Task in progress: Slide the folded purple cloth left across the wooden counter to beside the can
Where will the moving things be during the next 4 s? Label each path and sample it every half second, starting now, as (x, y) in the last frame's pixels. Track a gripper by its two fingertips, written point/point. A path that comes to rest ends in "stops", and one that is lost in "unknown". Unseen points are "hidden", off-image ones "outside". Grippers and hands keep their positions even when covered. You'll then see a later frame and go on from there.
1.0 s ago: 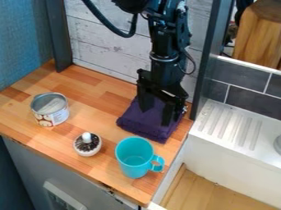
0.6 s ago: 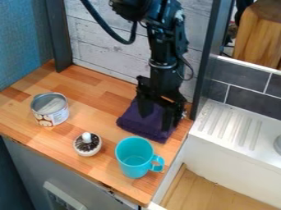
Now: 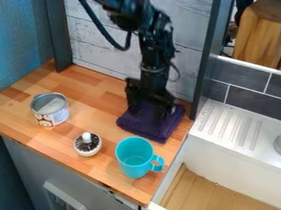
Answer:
folded purple cloth: (151, 117) (153, 117) (134, 109) (129, 101) (111, 101) (101, 99) (89, 100) (92, 103) (92, 104)
tin can with white label: (50, 110) (50, 110) (50, 110) (50, 110) (50, 110) (49, 110) (42, 113) stops
black robot gripper: (134, 111)/(160, 119) (138, 116)/(160, 127) (120, 108)/(141, 120) (115, 99)/(134, 111) (98, 98)/(117, 110) (86, 96)/(106, 108) (72, 97)/(90, 109) (70, 100)/(91, 112) (68, 103)/(89, 117)

